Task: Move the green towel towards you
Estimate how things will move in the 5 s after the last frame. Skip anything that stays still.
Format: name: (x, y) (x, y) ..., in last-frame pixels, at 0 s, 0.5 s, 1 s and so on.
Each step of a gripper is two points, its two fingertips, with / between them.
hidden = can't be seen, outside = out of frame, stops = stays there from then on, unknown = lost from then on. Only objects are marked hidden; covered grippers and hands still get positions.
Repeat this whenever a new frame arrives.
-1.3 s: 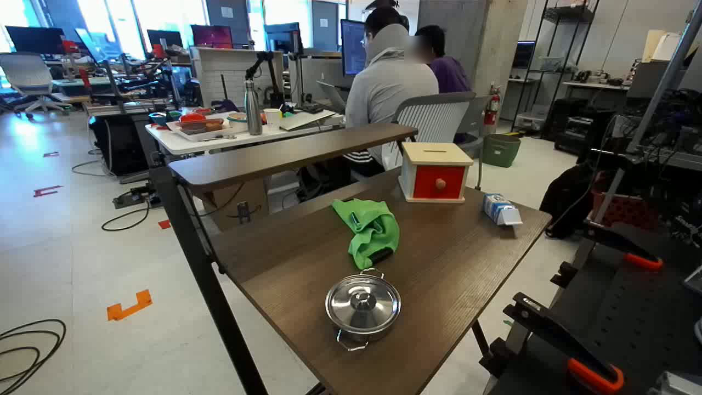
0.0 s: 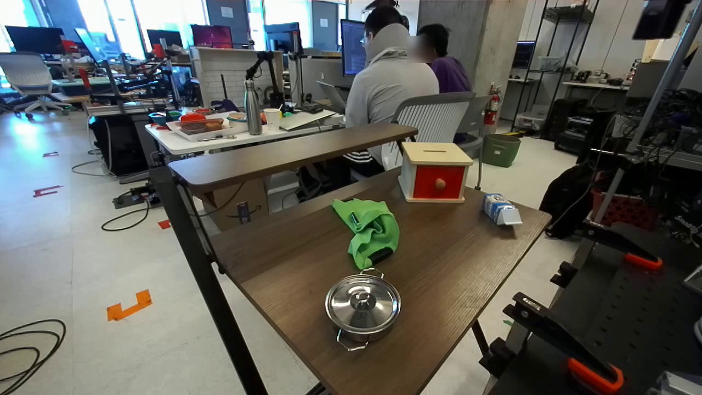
green towel: (371, 230) (371, 230) (371, 230) (371, 230) (371, 230) (370, 230) (376, 233) (383, 236) (414, 246) (446, 251) (461, 249)
gripper: (660, 39)/(645, 40) (532, 97)/(514, 108) (449, 144)/(428, 159) (405, 184)/(385, 203) (395, 213)/(378, 235) (386, 225)/(371, 249) (387, 226)/(373, 250) (399, 231)/(388, 257) (425, 240)/(418, 268) (459, 249)/(455, 278) (474, 245)/(470, 273)

